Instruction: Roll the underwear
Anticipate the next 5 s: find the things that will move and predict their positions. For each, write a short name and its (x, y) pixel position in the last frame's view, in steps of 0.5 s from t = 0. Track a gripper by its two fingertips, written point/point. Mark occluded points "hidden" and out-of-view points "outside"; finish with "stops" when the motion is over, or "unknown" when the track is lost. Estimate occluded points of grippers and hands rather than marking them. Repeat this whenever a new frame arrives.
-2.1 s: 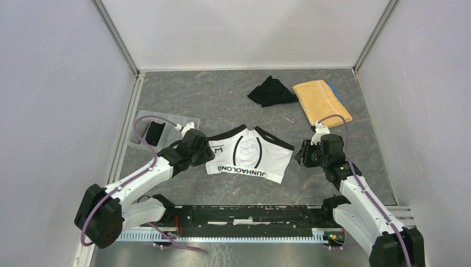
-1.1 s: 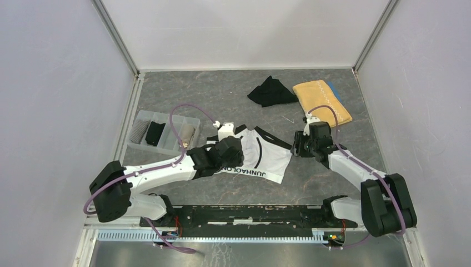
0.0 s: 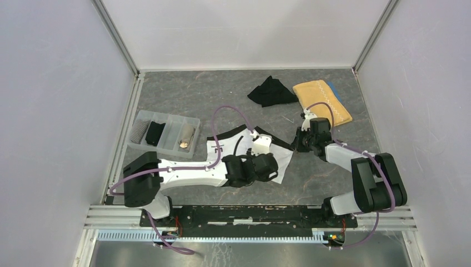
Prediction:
white underwear with black trim: (249, 153) (249, 153) (249, 154) (249, 154) (256, 154) (271, 152) (274, 152) (270, 154) (268, 155) stops
robot's left gripper: (259, 168)/(268, 170) (277, 177)/(287, 182) (277, 180)/(285, 185) (279, 181)/(283, 183) (283, 182)/(283, 182) (302, 179)/(302, 179) (282, 166)/(282, 166) (267, 165)/(267, 165) (253, 166)/(253, 166) (243, 165)/(243, 165) (239, 164)/(239, 164)
robot's right gripper: (291, 146)/(291, 146) (291, 146)/(291, 146) (289, 148)/(289, 148) (289, 148)/(289, 148) (295, 148)/(295, 148) (314, 136)/(314, 136) (307, 129)/(307, 129) (282, 125)/(282, 125) (268, 127)/(268, 127) (263, 128)/(263, 128) (258, 127)/(258, 127)

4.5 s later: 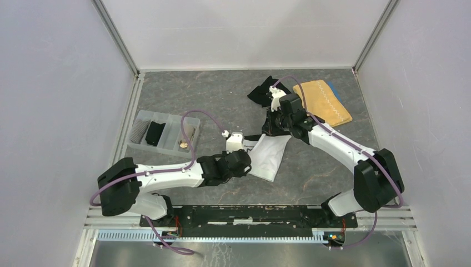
white underwear with black trim: (266, 156) (264, 156) (263, 156) (261, 156) (261, 155) (261, 153) (260, 153) (259, 153) (259, 153) stops
robot's left gripper: (244, 165)/(244, 165) (239, 164)/(239, 164) (236, 164)/(236, 164) (232, 164)/(232, 164) (233, 163)/(233, 163) (233, 162)/(233, 162) (233, 162)/(233, 162) (234, 162)/(234, 162) (233, 163)/(233, 163) (231, 162)/(231, 162) (228, 162)/(228, 162)
robot's right gripper: (263, 128)/(263, 128) (259, 127)/(259, 127) (257, 129)/(257, 129) (256, 131)/(256, 131) (250, 127)/(250, 127) (248, 128)/(248, 128) (243, 126)/(248, 125) (251, 138)/(251, 138) (257, 148)/(257, 148) stops

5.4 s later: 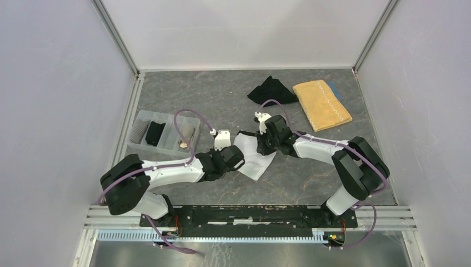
robot's left gripper: (225, 161)/(228, 160) (221, 158)/(234, 158) (220, 160)/(231, 159) (226, 161)/(229, 161) (230, 164)/(230, 164) (234, 169)/(234, 169) (237, 172)/(237, 172) (237, 173)/(237, 173) (237, 173)/(237, 173) (235, 173)/(235, 173) (231, 166)/(231, 166)
robot's right gripper: (258, 150)/(258, 150) (258, 149)/(259, 149) (258, 150)/(259, 150) (258, 150)/(259, 150) (255, 148)/(259, 146) (236, 141)/(241, 138) (234, 146)/(240, 143) (234, 148)/(240, 145) (235, 148)/(239, 145) (237, 146)/(237, 146) (236, 134)/(236, 134)

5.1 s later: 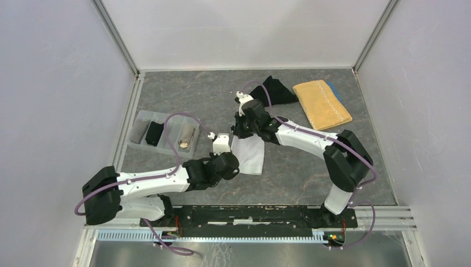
robot's left gripper: (231, 164)/(231, 164) (233, 162)/(233, 162) (235, 158)/(235, 158) (232, 158)/(232, 158) (240, 162)/(240, 162) (235, 159)/(235, 159) (222, 155)/(222, 155) (234, 156)/(234, 156) (243, 158)/(243, 158) (244, 163)/(244, 163) (249, 168)/(249, 168)
robot's right gripper: (235, 131)/(235, 131) (249, 136)/(249, 136) (256, 135)/(256, 135) (260, 139)/(260, 139) (265, 146)/(265, 146) (260, 144)/(260, 144) (250, 138)/(250, 138) (257, 136)/(257, 136) (260, 143)/(260, 143) stops

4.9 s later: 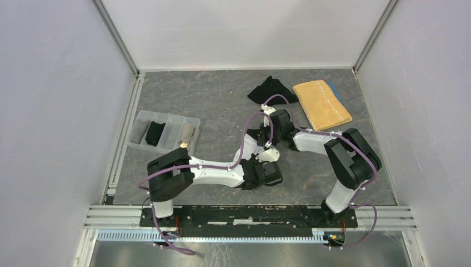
robot's left gripper: (249, 167)/(249, 167) (248, 169)/(248, 169) (249, 168)/(249, 168) (249, 168)/(249, 168) (249, 168)/(249, 168) (249, 168)/(249, 168) (249, 168)/(249, 168) (250, 164)/(253, 166) (247, 154)/(247, 154) (247, 162)/(247, 162) (244, 163)/(244, 163)
robot's right gripper: (258, 143)/(258, 143) (259, 140)/(259, 140) (268, 145)/(268, 145) (270, 147)/(271, 146) (270, 141)/(275, 140) (263, 140)/(263, 140) (267, 146)/(267, 146) stops

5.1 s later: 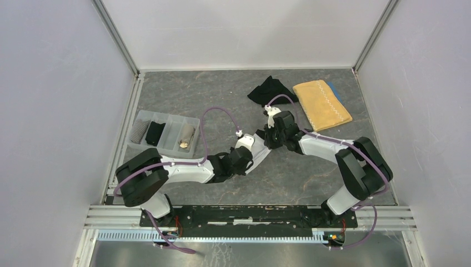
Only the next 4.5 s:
robot's left gripper: (244, 164)/(244, 164) (243, 168)/(243, 168) (237, 160)/(237, 160) (230, 156)/(232, 156) (231, 156)/(234, 156) (228, 158)/(228, 158) (237, 165)/(237, 165) (225, 166)/(225, 166) (247, 155)/(247, 155) (248, 166)/(248, 166)
robot's right gripper: (265, 143)/(265, 143) (261, 145)/(261, 145) (248, 158)/(248, 158) (249, 169)/(249, 169) (262, 158)/(262, 158) (282, 156)/(282, 156) (266, 145)/(266, 145) (271, 142)/(271, 142) (265, 164)/(265, 164) (257, 170)/(257, 170)

